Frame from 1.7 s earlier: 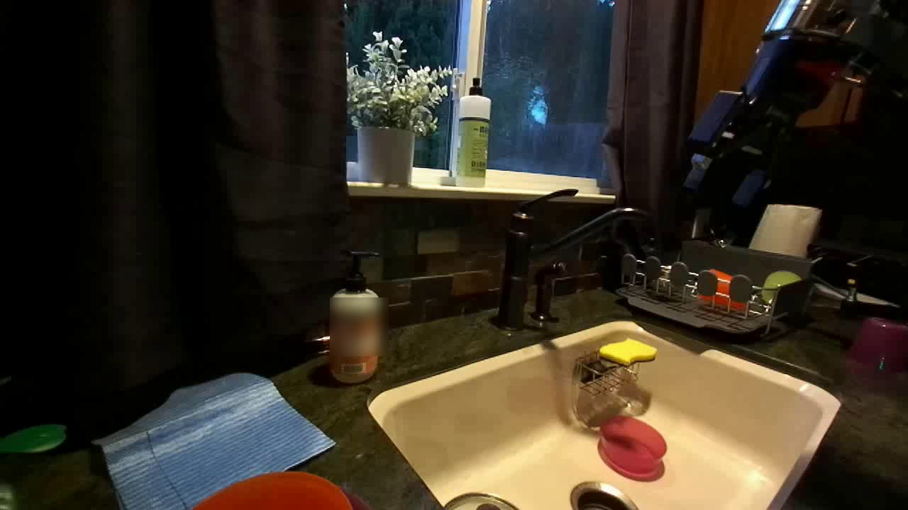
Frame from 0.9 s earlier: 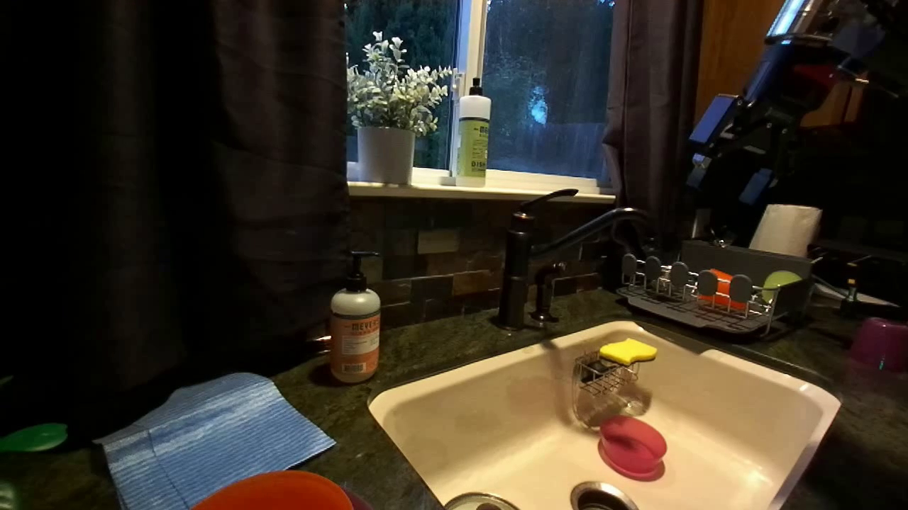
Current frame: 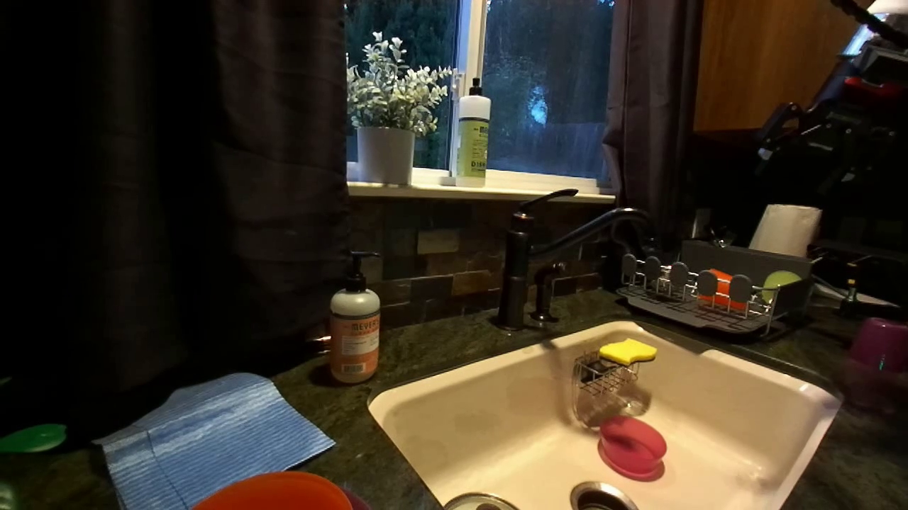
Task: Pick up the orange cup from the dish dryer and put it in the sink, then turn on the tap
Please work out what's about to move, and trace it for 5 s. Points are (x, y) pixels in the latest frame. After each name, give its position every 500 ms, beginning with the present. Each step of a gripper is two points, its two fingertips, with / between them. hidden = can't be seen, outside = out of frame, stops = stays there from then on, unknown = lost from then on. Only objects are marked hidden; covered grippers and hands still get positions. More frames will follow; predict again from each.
gripper: (819, 194)/(760, 178) (846, 184)/(786, 168) (816, 191)/(759, 186) (802, 202)/(748, 202) (791, 202)/(738, 204) (759, 212)/(713, 219) (769, 234)/(723, 242) (773, 250)/(726, 256) (764, 252)/(719, 259) (755, 255)/(712, 264) (751, 266)/(713, 274)

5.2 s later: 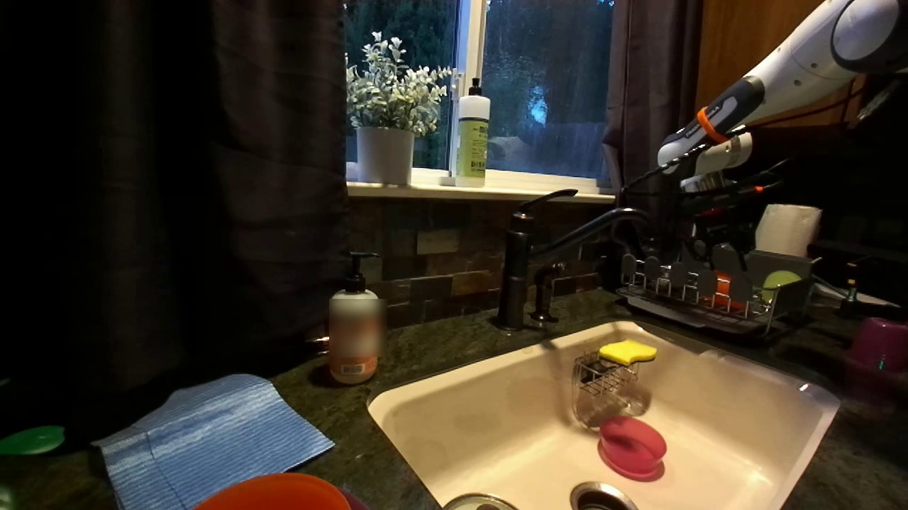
orange cup: (722, 290) (723, 283) (725, 266) (723, 241) (705, 242) (694, 242) (679, 254) (656, 277) (675, 304) (689, 306) (684, 314)
gripper: (747, 270)/(718, 276) (738, 273)/(734, 274) (749, 257)/(747, 257) (737, 221)/(734, 222) (721, 219)/(718, 219) (715, 229)/(711, 229) (702, 237)/(699, 238) (673, 263)/(670, 264) (693, 289)/(690, 289) (716, 289)/(713, 290) (686, 286)/(683, 287)

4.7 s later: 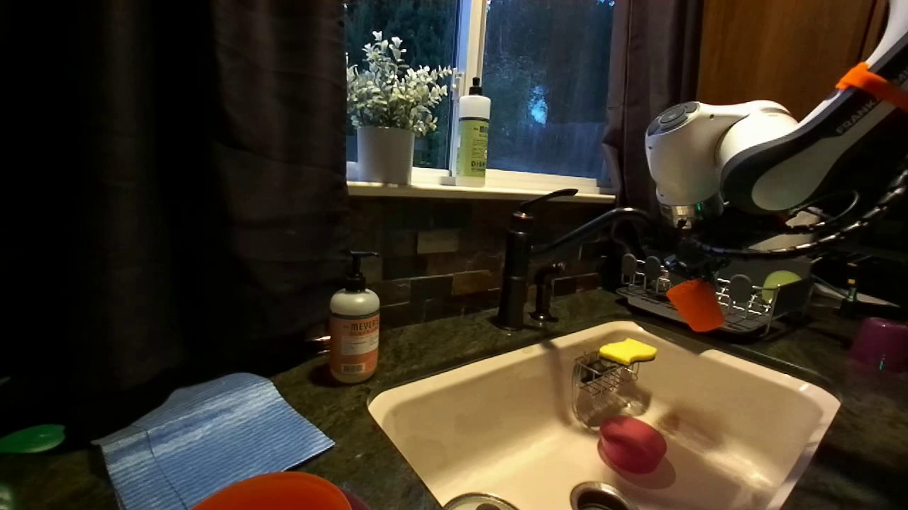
orange cup: (695, 306) (675, 321) (655, 337) (648, 349) (649, 358) (649, 370) (649, 382) (647, 391) (641, 396) (634, 403) (632, 410)
gripper: (708, 284)/(705, 285) (673, 291)/(670, 292) (661, 317)/(658, 317) (661, 332)/(659, 332) (660, 344)/(658, 345) (659, 348)/(656, 349) (660, 365)/(658, 365) (657, 369)/(655, 370) (650, 379)/(648, 380) (643, 381)/(641, 382) (640, 391)/(638, 392)

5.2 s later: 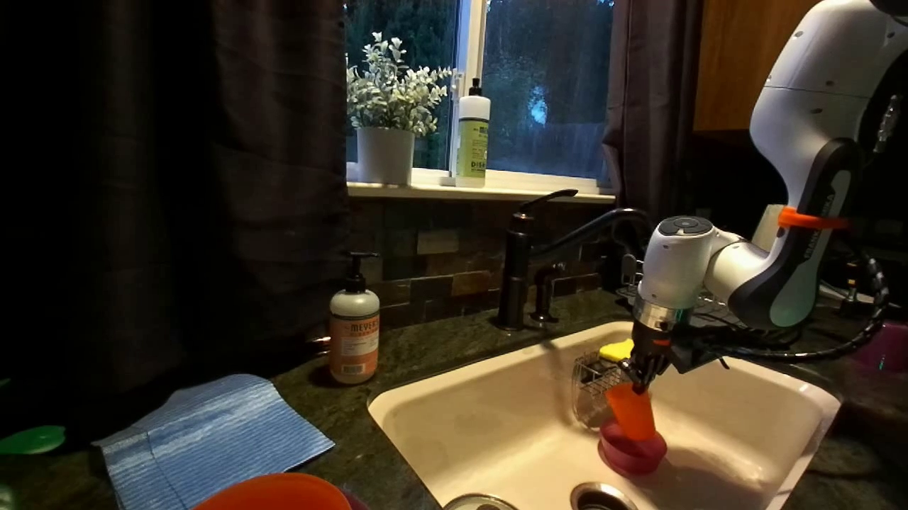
gripper: (639, 391)/(637, 392) (642, 395)/(640, 397) (640, 397)/(638, 398) (644, 399)/(643, 400) (643, 394)/(642, 396) (637, 389)/(636, 390) (628, 389)/(627, 391) (634, 395)/(632, 396) (632, 396)/(631, 398) (621, 399)/(620, 401) (628, 403)/(627, 405)

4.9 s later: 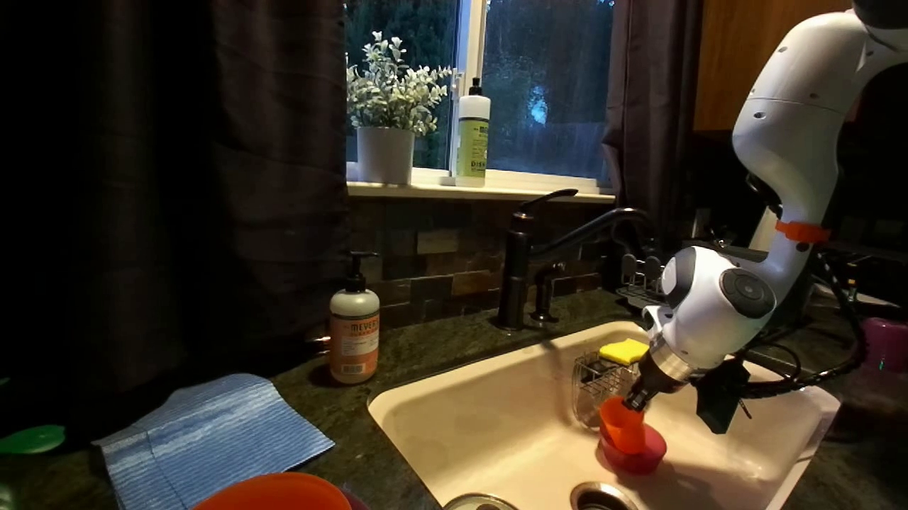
orange cup: (623, 426) (630, 431) (640, 436) stops
gripper: (626, 403)/(625, 405) (635, 403)/(630, 410) (644, 395)/(627, 418) (656, 399)/(635, 428) (673, 397)/(642, 421) (684, 394)/(644, 411) (692, 383)/(647, 399) (686, 372)/(641, 388) (648, 337)/(608, 357) (638, 283)/(602, 305) (642, 231)/(609, 257)

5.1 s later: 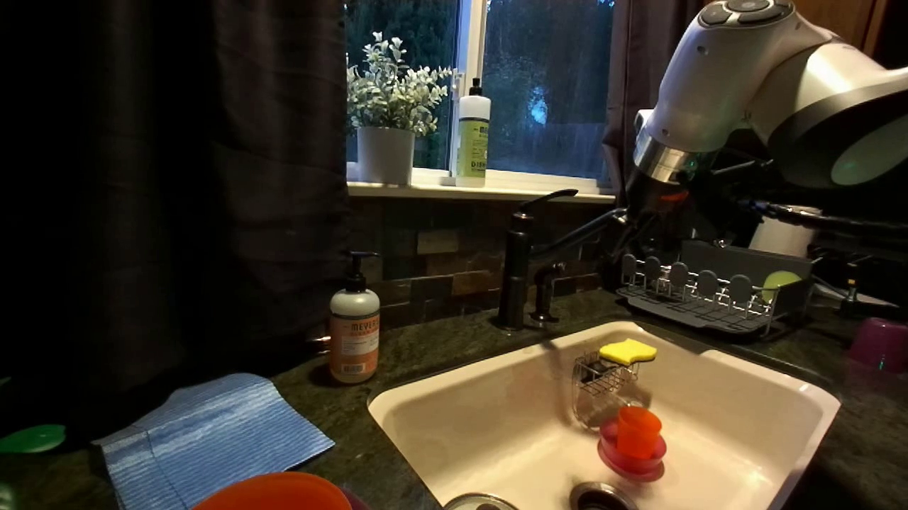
gripper: (642, 232)/(609, 258) (631, 213)/(598, 235) (634, 183)/(600, 200) (614, 170)/(588, 180) (604, 173)/(579, 179) (599, 174)/(574, 173) (598, 179)/(572, 177) (595, 184)/(571, 182) (587, 188)/(568, 187) (585, 192)/(566, 191) (577, 196)/(571, 196)

